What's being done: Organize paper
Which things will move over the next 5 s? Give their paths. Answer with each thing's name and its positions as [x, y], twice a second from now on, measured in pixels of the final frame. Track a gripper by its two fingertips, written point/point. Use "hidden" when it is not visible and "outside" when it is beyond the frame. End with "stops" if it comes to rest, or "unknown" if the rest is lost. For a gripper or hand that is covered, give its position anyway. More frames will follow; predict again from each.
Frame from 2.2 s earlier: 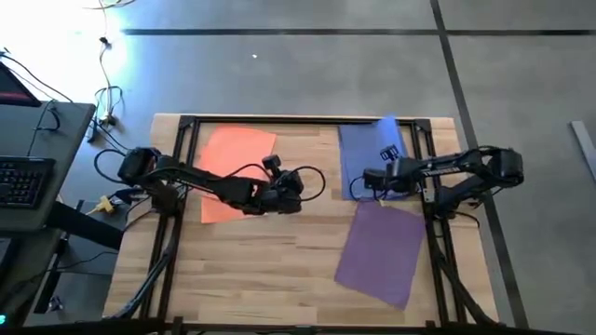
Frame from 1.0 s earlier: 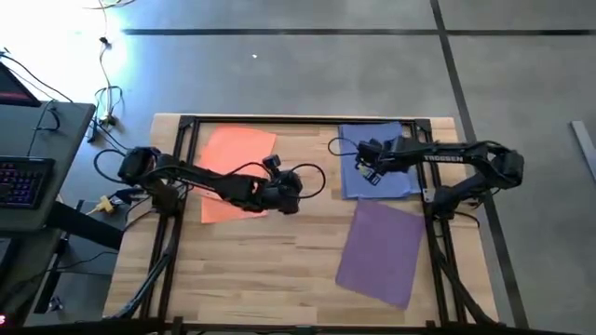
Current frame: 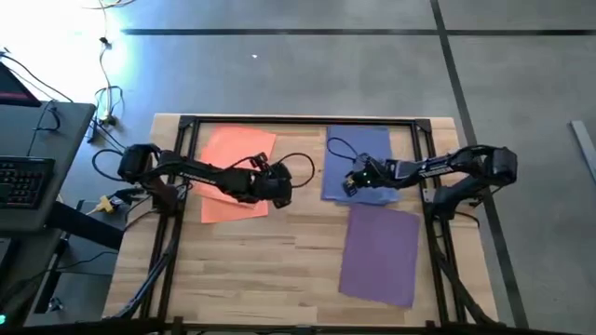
blue paper sheet: [359, 164] [359, 164] [357, 164] [356, 163] [354, 163] [351, 162] [346, 162] [338, 162] [331, 162] stops
blue paper sheet: [360, 164] [360, 164] [360, 164] [358, 163] [355, 163] [352, 162] [346, 162] [338, 162] [331, 162] stops
left gripper: [287, 190]/[285, 183] [308, 186]/[306, 176] [320, 182]/[318, 172] [322, 181]/[320, 171] [319, 182]/[318, 173] [318, 184]/[316, 175] [314, 184]/[313, 175] [307, 185]/[306, 174] [300, 185]/[299, 174] [296, 189]/[294, 178] [287, 204]/[287, 195]
right gripper: [350, 183]/[348, 177] [375, 185]/[374, 178] [383, 186]/[381, 180] [378, 188]/[376, 181] [376, 190]/[374, 183] [373, 191]/[372, 184] [365, 190]/[363, 183] [353, 188]/[351, 182] [342, 187]/[340, 181] [354, 210]/[352, 202] [370, 245]/[367, 238]

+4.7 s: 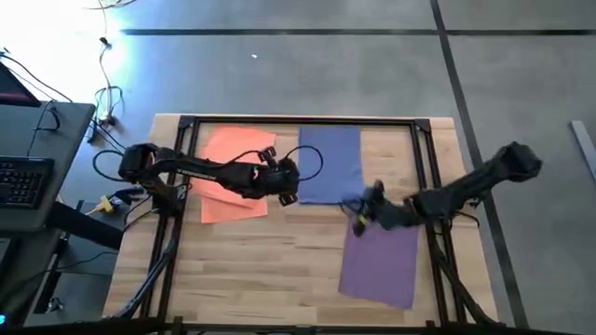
purple paper: [380, 255] [380, 255] [367, 264] [356, 260] [346, 256] [337, 252] stops
orange paper sheet: [234, 165] [234, 165] [234, 165] [234, 165] [234, 165] [234, 165] [234, 165] [234, 165] [237, 170] [238, 175] [240, 177]
orange paper sheet: [236, 180] [236, 180] [236, 180] [236, 180] [236, 180] [236, 180] [236, 180] [236, 180] [238, 184] [238, 189] [239, 192]
left gripper: [294, 190]/[292, 180] [282, 214]/[284, 205] [256, 221]/[262, 213] [248, 222]/[254, 214] [239, 223]/[246, 214] [234, 221]/[240, 212] [242, 209]/[246, 200] [243, 204]/[245, 196] [245, 210]/[247, 202] [238, 210]/[240, 203] [230, 210]/[233, 203]
right gripper: [359, 219]/[357, 210] [378, 263]/[374, 257] [369, 276]/[365, 270] [358, 273]/[355, 267] [347, 270]/[344, 264] [337, 265]/[334, 259] [326, 251]/[324, 244] [317, 240]/[315, 232] [314, 237]/[313, 229] [305, 232]/[303, 225] [293, 219]/[291, 212]

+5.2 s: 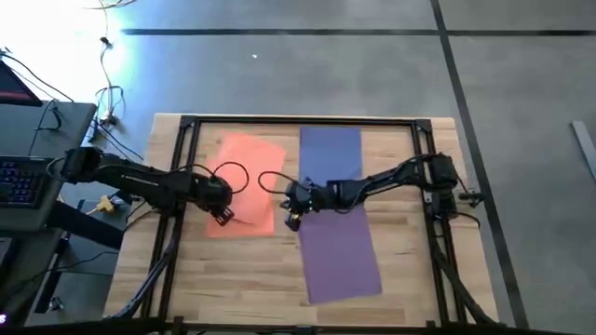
orange paper sheet: [241, 178] [247, 192] [248, 195] [243, 207] [241, 211] [242, 212] [246, 214] [246, 215] [248, 214] stops
orange paper sheet: [240, 194] [240, 208] [240, 210] [241, 221] [241, 225] [241, 227] [244, 230] [246, 230] [247, 228] [248, 224] [247, 223]
left gripper: [229, 210]/[232, 204] [227, 202]/[230, 195] [229, 194]/[231, 188] [229, 212]/[233, 205] [225, 227]/[229, 221] [225, 244]/[230, 238] [232, 260]/[238, 255] [228, 255]/[234, 250] [227, 243]/[232, 237] [229, 224]/[233, 217] [227, 220]/[231, 213]
right gripper: [290, 213]/[288, 206] [290, 215]/[289, 208] [286, 219]/[284, 213] [282, 221]/[280, 214] [285, 224]/[283, 217] [287, 229]/[286, 222] [287, 233]/[285, 227] [288, 233]/[286, 226] [287, 232]/[285, 226] [284, 221]/[282, 215] [286, 194]/[284, 187]

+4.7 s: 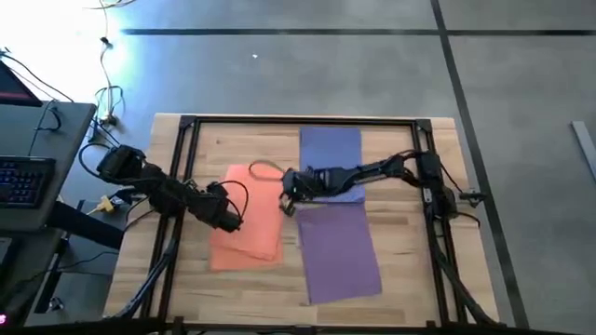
orange paper sheet: [251, 211] [250, 211] [255, 210] [257, 210] [257, 210] [257, 204] [257, 203] [250, 200] [253, 207] [254, 220] [254, 224]
orange paper sheet: [248, 223] [247, 223] [251, 223] [253, 223] [253, 223] [253, 217] [252, 216] [248, 213] [252, 215] [256, 229] [257, 232]
left gripper: [229, 221]/[233, 214] [225, 220]/[229, 213] [231, 220]/[235, 213] [223, 220]/[226, 213] [218, 237]/[223, 231] [219, 242]/[223, 235] [221, 240]/[223, 234] [217, 234]/[221, 228] [223, 237]/[227, 230] [218, 240]/[222, 234] [215, 245]/[219, 239]
right gripper: [285, 200]/[283, 194] [287, 190]/[285, 183] [285, 183]/[283, 177] [285, 235]/[282, 229] [284, 267]/[281, 261] [279, 253]/[277, 247] [279, 254]/[277, 248] [275, 248]/[273, 242] [279, 218]/[278, 212] [283, 223]/[281, 217] [290, 229]/[288, 223]

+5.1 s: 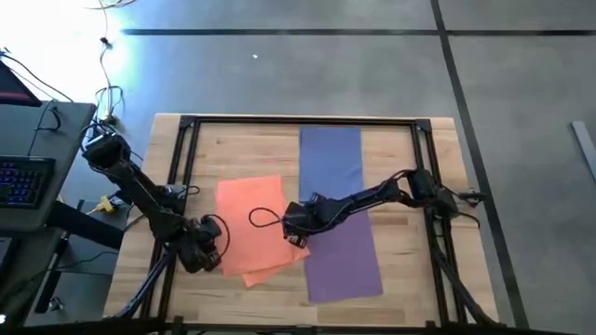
left gripper: [215, 247]/[219, 240] [217, 245]/[221, 239] [216, 245]/[220, 239] [214, 246]/[217, 240] [212, 247]/[216, 240] [212, 247]/[215, 240] [221, 234]/[224, 227] [242, 200]/[244, 193] [252, 179]/[252, 173] [252, 181]/[252, 174] [247, 186]/[247, 179]
right gripper: [292, 230]/[290, 223] [287, 239]/[285, 233] [301, 251]/[299, 244] [321, 263]/[318, 256] [332, 271]/[330, 264] [326, 272]/[324, 265] [306, 277]/[303, 270] [286, 285]/[284, 278] [283, 284]/[282, 277] [283, 281]/[281, 275] [281, 275]/[279, 268]

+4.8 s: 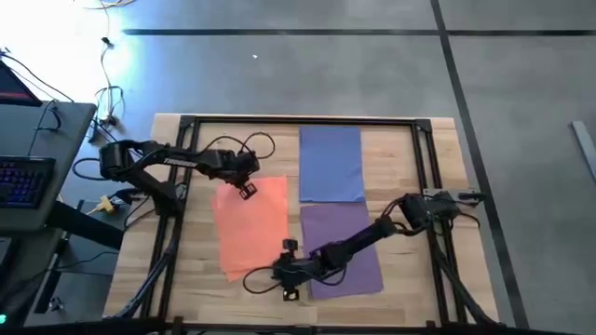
orange paper sheet: [253, 223] [247, 225] [244, 225] [244, 226] [244, 226] [240, 233] [247, 228] stops
left gripper: [250, 184]/[250, 178] [242, 188]/[243, 182] [234, 204]/[236, 198] [226, 228]/[229, 222] [217, 252]/[222, 246] [212, 252]/[217, 246] [219, 249]/[223, 243] [219, 249]/[223, 243] [220, 249]/[224, 243] [219, 253]/[223, 246] [212, 270]/[217, 263]
right gripper: [281, 275]/[279, 269] [281, 274]/[279, 268] [280, 257]/[279, 250] [278, 228]/[277, 222] [277, 200]/[276, 194] [274, 203]/[273, 196] [280, 198]/[279, 192] [283, 198]/[282, 192] [278, 198]/[278, 191] [279, 205]/[278, 199] [285, 222]/[284, 215]

